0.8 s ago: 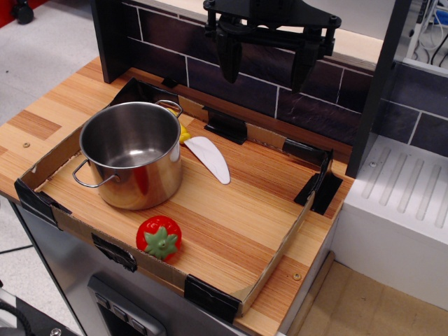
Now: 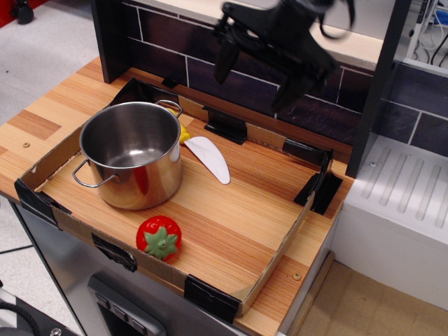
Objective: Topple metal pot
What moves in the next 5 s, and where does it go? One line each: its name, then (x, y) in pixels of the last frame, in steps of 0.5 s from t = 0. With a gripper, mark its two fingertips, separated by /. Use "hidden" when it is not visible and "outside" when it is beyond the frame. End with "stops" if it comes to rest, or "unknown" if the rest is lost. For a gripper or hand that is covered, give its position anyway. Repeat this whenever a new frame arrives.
metal pot: (133, 155) (133, 155) (131, 157) (128, 160) (125, 159) (123, 152) (120, 144) (120, 145) (123, 150) (126, 147) (132, 136)
black robot gripper: (219, 83)/(278, 112) (195, 83)/(237, 121) (170, 88)/(209, 127) (145, 96)/(184, 131) (129, 99)/(163, 128) (125, 96)/(150, 114) (121, 93)/(137, 101) (117, 95)/(131, 99) (112, 100)/(131, 104) (86, 63)/(134, 74) outside

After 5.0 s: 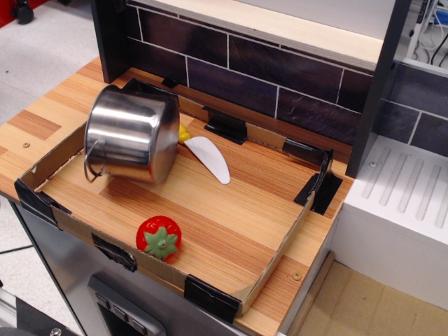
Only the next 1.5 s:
metal pot: (132, 136) (138, 125) stops

